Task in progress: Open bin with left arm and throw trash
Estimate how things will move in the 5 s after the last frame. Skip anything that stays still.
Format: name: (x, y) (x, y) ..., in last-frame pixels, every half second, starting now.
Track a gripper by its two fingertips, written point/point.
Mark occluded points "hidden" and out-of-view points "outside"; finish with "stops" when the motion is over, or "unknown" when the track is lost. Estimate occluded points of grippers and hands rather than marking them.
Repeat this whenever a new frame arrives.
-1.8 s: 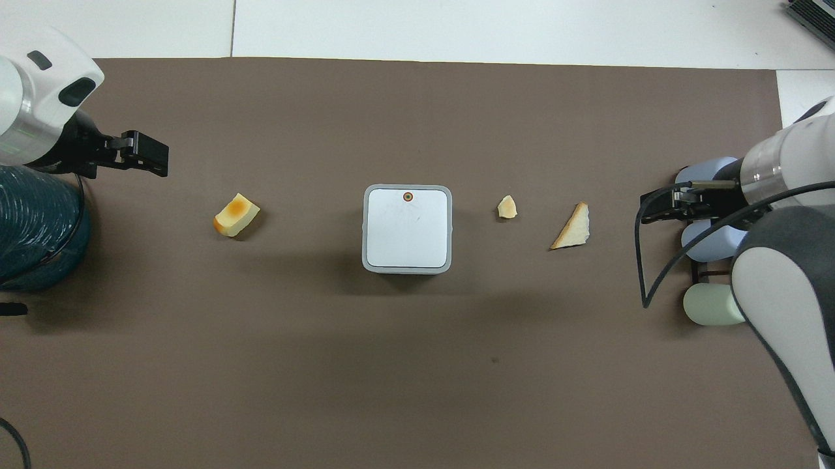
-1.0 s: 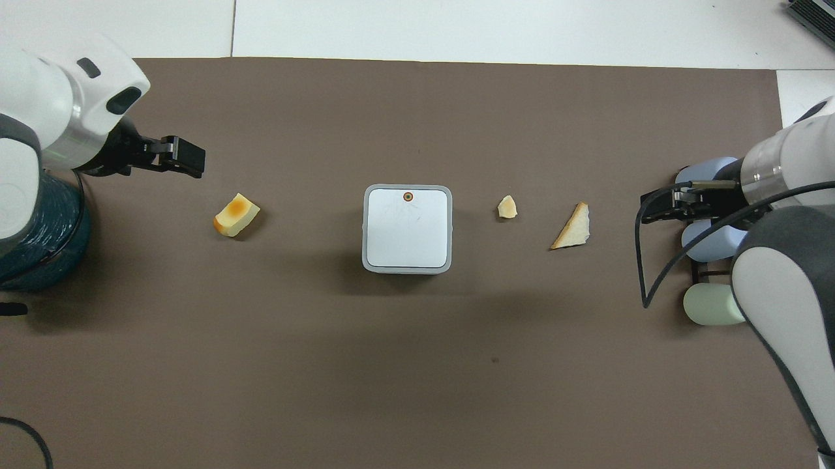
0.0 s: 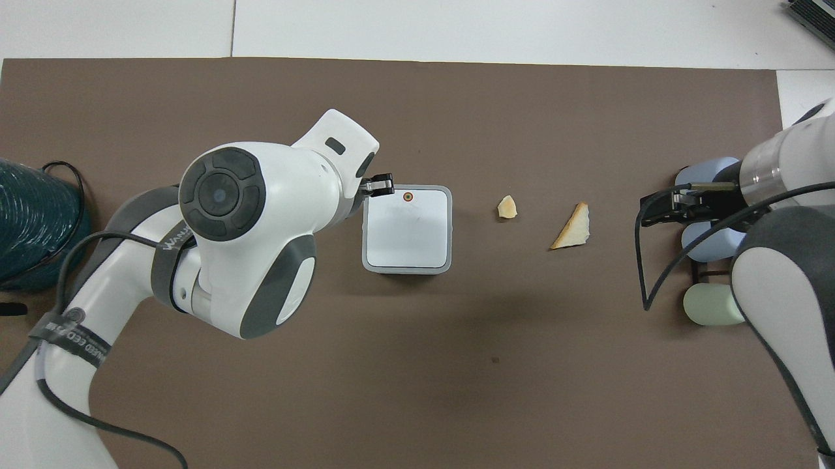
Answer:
white bin lid: (407, 228) (407, 228) (407, 228) (407, 228) (407, 230) (407, 258) stops
triangular bread slice: (573, 228) (573, 228) (573, 228) (573, 228) (572, 228) (568, 227) (534, 204) (447, 209) (410, 222) (404, 230) (404, 232)
robot's left gripper: (368, 186)/(363, 186) (390, 199)/(389, 199) (410, 212)/(409, 212) (412, 214)/(410, 214) (405, 214)/(403, 214) (348, 173)/(325, 178) (266, 150)/(235, 150) (231, 165)/(202, 157) (241, 196)/(215, 186) (255, 210)/(229, 199) (252, 225)/(233, 216)
robot's right gripper: (711, 221)/(646, 218) (712, 222)/(649, 218) (658, 227)/(604, 221) (614, 223)/(568, 217) (593, 226)/(553, 221) (577, 221)/(562, 220) (540, 200)/(533, 199) (461, 205)/(454, 201) (423, 219)/(410, 213) (438, 222)/(403, 205) (489, 188)/(454, 178)

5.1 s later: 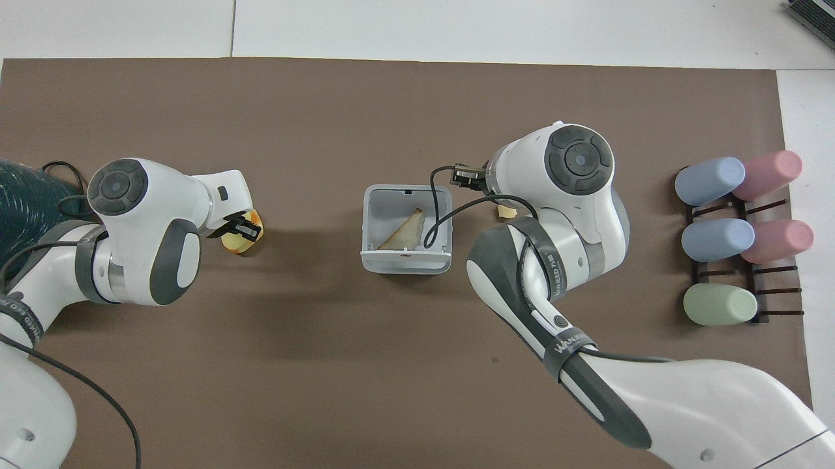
yellow-orange bread chunk: (241, 231) (243, 227) (293, 202) (386, 234) (401, 237) (396, 243) stops
small bread scrap: (508, 207) hidden (504, 207) (506, 198) (516, 183) (513, 182) (482, 187) (431, 201) hidden (432, 218) (432, 218)
robot's left gripper: (251, 226)/(235, 218) (248, 218)/(244, 217) (298, 192)/(294, 191) (389, 217)/(385, 216) (416, 223)/(401, 220) (429, 214)/(377, 205) (286, 162)/(229, 155) (128, 172)/(63, 157) (130, 179)/(63, 164) (142, 180)/(76, 167) (141, 182)/(75, 169)
robot's right gripper: (498, 188)/(463, 181) (513, 205)/(481, 211) (510, 213)/(501, 216) (510, 205)/(508, 206) (519, 191)/(517, 192) (518, 191)/(515, 191) (480, 197)/(478, 197) (420, 215)/(418, 215) (439, 213)/(398, 214) (492, 198)/(439, 195) (655, 207)/(593, 206)

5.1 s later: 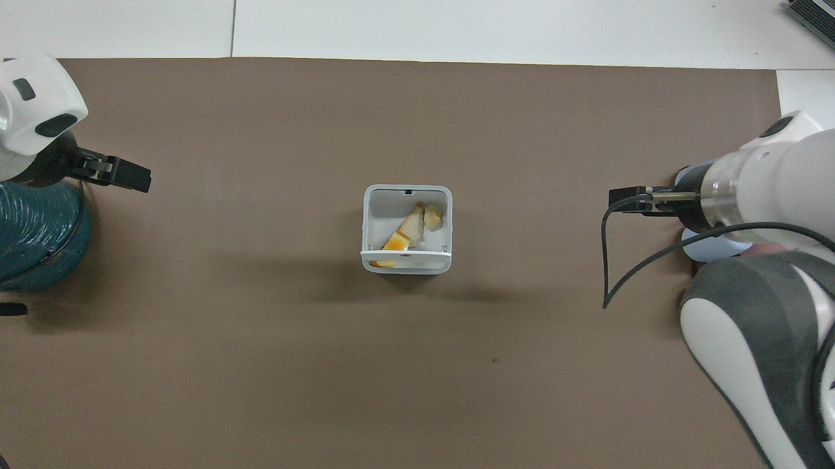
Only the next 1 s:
robot's right gripper: (679, 206)/(616, 204) (737, 187)/(667, 185) (718, 199)/(650, 199)

